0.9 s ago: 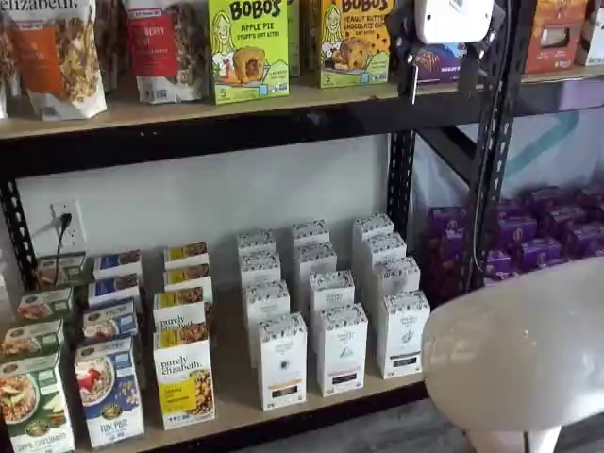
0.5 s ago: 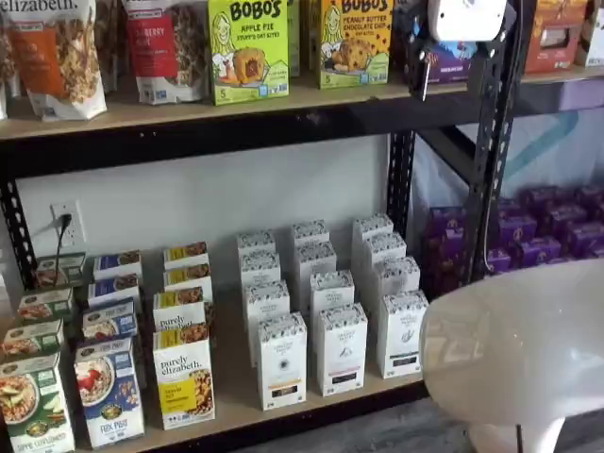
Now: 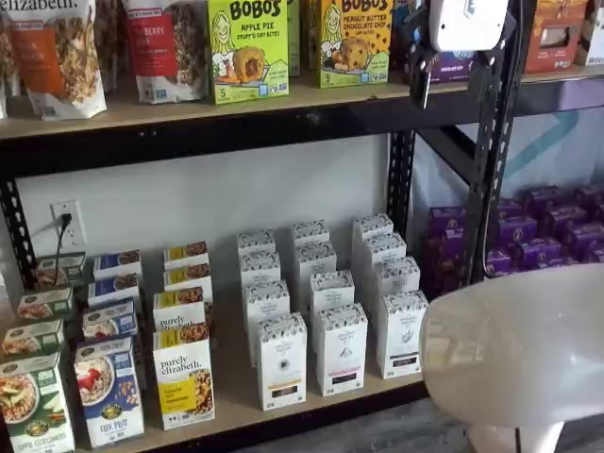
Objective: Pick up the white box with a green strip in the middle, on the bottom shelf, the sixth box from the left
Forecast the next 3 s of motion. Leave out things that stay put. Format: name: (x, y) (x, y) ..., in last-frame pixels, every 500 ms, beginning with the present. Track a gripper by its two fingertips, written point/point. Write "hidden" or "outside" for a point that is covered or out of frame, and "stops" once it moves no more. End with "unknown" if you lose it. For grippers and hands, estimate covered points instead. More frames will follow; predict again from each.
white robot gripper with black fingers: (424, 109)/(482, 103) (418, 152)/(474, 144) (410, 205)/(462, 196) (403, 244)/(451, 234) (396, 266)/(441, 257) (388, 286)/(432, 277) (383, 301)/(426, 293)

